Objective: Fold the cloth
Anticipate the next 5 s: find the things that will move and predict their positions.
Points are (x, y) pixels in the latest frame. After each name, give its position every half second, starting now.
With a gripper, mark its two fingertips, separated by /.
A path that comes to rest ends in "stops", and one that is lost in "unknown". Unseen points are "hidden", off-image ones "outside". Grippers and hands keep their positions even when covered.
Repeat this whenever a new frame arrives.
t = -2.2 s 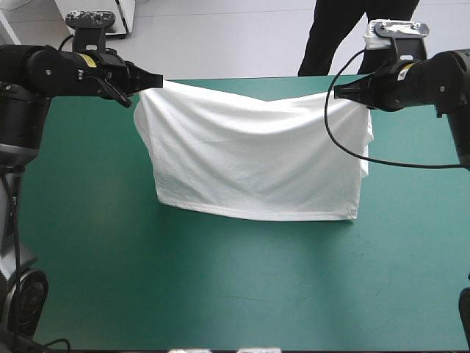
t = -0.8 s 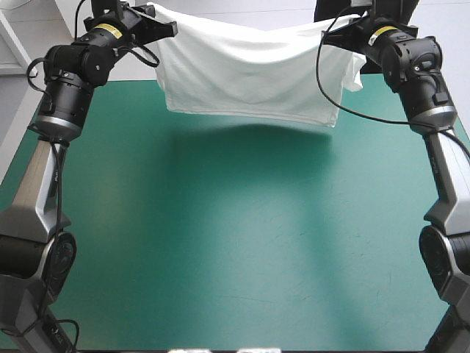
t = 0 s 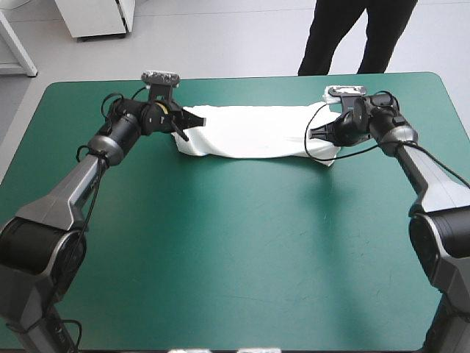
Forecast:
white cloth: (257, 132) (263, 153) (266, 182) (265, 182) stops
left gripper: (178, 130)/(181, 131) (175, 185)/(178, 186) (169, 229)/(173, 231) (152, 200)/(175, 205) (144, 170)/(166, 174) (148, 171)/(168, 175) stops
right gripper: (335, 140)/(338, 140) (344, 192)/(347, 192) (352, 232)/(356, 232) (351, 212)/(375, 211) (373, 185)/(397, 185) (368, 158)/(392, 162) (357, 159)/(376, 164) (360, 161)/(365, 162) (345, 152)/(349, 153) (313, 165)/(317, 165) (300, 165)/(312, 164)

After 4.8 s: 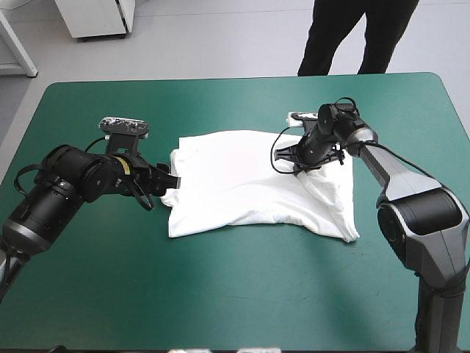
white cloth: (261, 182) (261, 182) (261, 182) (261, 182) (261, 182) (261, 182) (261, 182) (261, 182) (261, 182) (261, 178) (261, 161)
left gripper: (148, 170)/(169, 174) (148, 171)/(168, 176) (146, 181)/(167, 186) (152, 202)/(176, 208) (161, 222)/(186, 227) (176, 229)/(185, 232) (180, 229)/(184, 231) (180, 229)/(184, 231) (179, 229)/(182, 230) (175, 215)/(179, 217) (178, 167)/(181, 168)
right gripper: (296, 173)/(300, 173) (304, 157)/(324, 156) (345, 188)/(370, 188) (367, 212)/(392, 214) (374, 218)/(399, 221) (372, 218)/(397, 221) (350, 225)/(374, 226) (342, 234)/(363, 235) (345, 234)/(349, 235) (346, 217)/(349, 218) (348, 168)/(351, 168)

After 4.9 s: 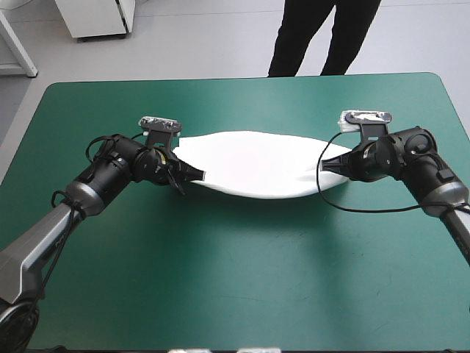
white cloth: (261, 163) (261, 154) (262, 150) (263, 151) (263, 151) (263, 151) (263, 151) (263, 151) (260, 149) (257, 145) (254, 140)
left gripper: (176, 173)/(179, 174) (185, 142)/(188, 143) (191, 135)/(194, 136) (192, 137)/(199, 140) (192, 128)/(209, 133) (241, 148)/(246, 150) (254, 158)/(257, 160) (255, 160)/(258, 161) (255, 160)/(258, 161) (247, 158)/(250, 159) (235, 155)/(238, 157)
right gripper: (348, 174)/(352, 174) (346, 145)/(350, 145) (339, 138)/(343, 138) (334, 140)/(342, 140) (349, 124)/(371, 129) (358, 121)/(380, 126) (342, 143)/(360, 150) (327, 152)/(334, 155) (325, 147)/(328, 149) (318, 136)/(321, 138) (307, 123)/(310, 126)

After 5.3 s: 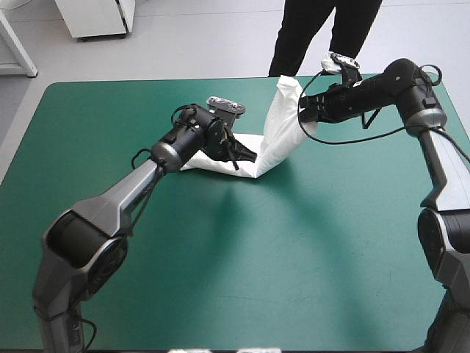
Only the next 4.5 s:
white cloth: (252, 138) (238, 140) (223, 145) (219, 148) (219, 150) (219, 150) (217, 150) (225, 149) (260, 151) (306, 160)
left gripper: (228, 154)/(231, 155) (184, 184)/(187, 185) (156, 208)/(159, 209) (151, 215)/(154, 217) (152, 214)/(155, 216) (155, 209)/(158, 210) (157, 207)/(160, 208) (159, 208)/(162, 210) stops
right gripper: (300, 115)/(303, 118) (262, 121)/(265, 124) (214, 129)/(217, 132) (198, 139)/(204, 142) (218, 129)/(233, 133) (251, 137)/(266, 141) (247, 153)/(258, 157) (254, 154)/(258, 157) (291, 158)/(294, 161) (337, 173)/(341, 175)

